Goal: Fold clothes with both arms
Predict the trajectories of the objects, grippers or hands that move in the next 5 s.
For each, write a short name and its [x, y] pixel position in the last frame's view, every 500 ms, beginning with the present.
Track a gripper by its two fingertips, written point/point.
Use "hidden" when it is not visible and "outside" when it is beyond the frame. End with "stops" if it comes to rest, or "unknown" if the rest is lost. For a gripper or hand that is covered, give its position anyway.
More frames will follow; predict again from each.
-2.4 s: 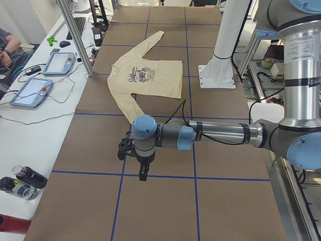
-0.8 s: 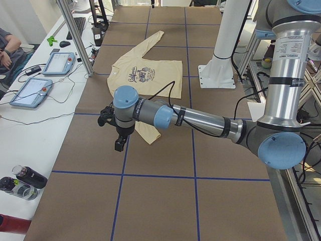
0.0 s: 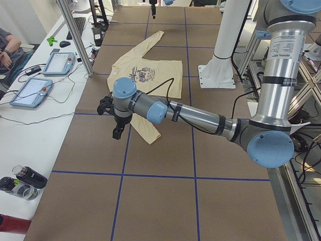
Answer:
robot's right gripper: [154, 19]/[153, 16] [156, 26]/[156, 22] [159, 30]/[159, 26] [160, 32]/[160, 28] [161, 33]/[160, 29] [161, 34]/[161, 30] [162, 34]/[162, 31] [162, 34]/[162, 33] [162, 34]/[162, 34] [157, 32]/[157, 32] [145, 33]/[145, 33]

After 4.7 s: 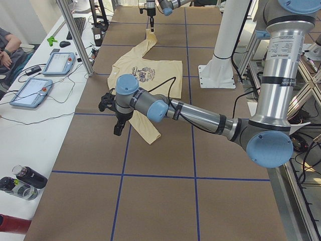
robot's left gripper: [119, 134]/[126, 119] [119, 135]/[126, 121] [119, 136]/[126, 122] [119, 140]/[126, 125] [120, 144]/[127, 129] [120, 146]/[126, 131] [118, 149]/[125, 134] [118, 149]/[125, 134] [118, 148]/[124, 132] [120, 140]/[125, 126] [135, 138]/[137, 124]
robot's right gripper: [153, 32]/[153, 32] [141, 35]/[141, 35] [134, 40]/[134, 40] [127, 45]/[127, 45] [128, 55]/[127, 55] [132, 64]/[132, 64] [134, 71]/[133, 71] [131, 74]/[131, 72] [130, 74]/[130, 69] [130, 65]/[131, 60] [135, 53]/[137, 48]

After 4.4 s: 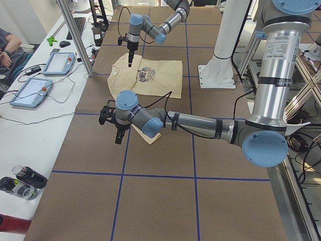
robot's left gripper: [119, 141]/[124, 126] [133, 138]/[135, 124] [145, 137]/[145, 124] [151, 142]/[150, 130] [153, 144]/[152, 133] [153, 144]/[152, 135] [153, 141]/[153, 138] [153, 135]/[153, 135] [153, 122]/[153, 121] [141, 101]/[141, 100] [130, 72]/[130, 72]
robot's right gripper: [130, 67]/[131, 62] [134, 55]/[136, 50] [141, 44]/[142, 38] [145, 39]/[145, 34] [146, 39]/[146, 34] [146, 39]/[146, 34] [146, 39]/[147, 33] [147, 39]/[147, 33] [149, 38]/[149, 32] [150, 36]/[150, 31] [154, 32]/[154, 26]

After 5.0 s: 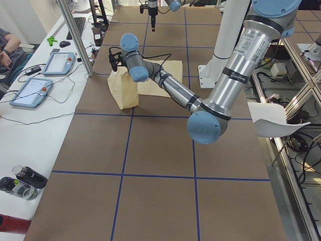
robot's left gripper: [130, 73]/[130, 73] [140, 47]/[139, 47] [142, 39]/[142, 39] [135, 41]/[134, 41] [140, 45]/[140, 45] [144, 52]/[144, 52] [146, 55]/[145, 54] [149, 59]/[145, 49] [153, 65]/[149, 54] [158, 68]/[155, 57] [159, 67]/[157, 55]
robot's right gripper: [154, 32]/[154, 26] [155, 27]/[155, 22] [155, 26]/[155, 20] [155, 26]/[155, 20] [156, 26]/[155, 21] [156, 27]/[155, 21] [155, 27]/[155, 21] [155, 28]/[155, 22] [156, 31]/[156, 27] [162, 44]/[163, 40] [172, 56]/[173, 52]

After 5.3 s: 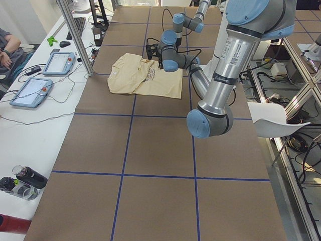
robot's left gripper: [159, 67]/[157, 54] [160, 65]/[158, 52] [160, 64]/[158, 52] [160, 64]/[158, 51] [160, 64]/[158, 51] [160, 64]/[158, 52] [167, 76]/[164, 64] [177, 92]/[174, 82] [179, 99]/[176, 90] [178, 100]/[176, 93] [179, 100]/[177, 94]
robot's right gripper: [175, 60]/[176, 56] [176, 64]/[176, 59] [176, 64]/[177, 59] [177, 64]/[178, 60] [178, 63]/[178, 62] [179, 62]/[179, 62] [178, 60]/[178, 60] [176, 58]/[176, 57] stops

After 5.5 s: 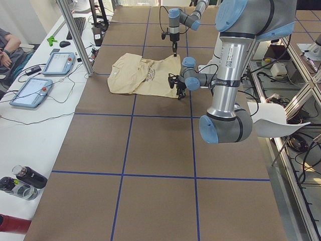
cream long-sleeved shirt: [144, 76] [144, 75] [146, 74] [149, 73] [152, 72] [155, 72] [151, 72] [145, 73] [143, 73] stops
robot's left gripper: [179, 99]/[177, 94] [178, 96]/[178, 95] [178, 93]/[178, 93] [179, 90]/[179, 90] [188, 85]/[188, 84] [194, 82]/[194, 82] [181, 73]/[181, 73] [162, 66]/[162, 66] [147, 70]/[147, 70] [141, 73]/[141, 73] [135, 76]/[135, 76]
robot's right gripper: [175, 56]/[175, 56] [175, 56]/[175, 56] [175, 56]/[175, 56] [178, 52]/[178, 52] [184, 51]/[184, 51] [188, 49]/[188, 49] [179, 45]/[179, 45] [166, 42]/[166, 42] [149, 38]/[149, 38] [141, 41]/[141, 41] [140, 44]/[140, 44]

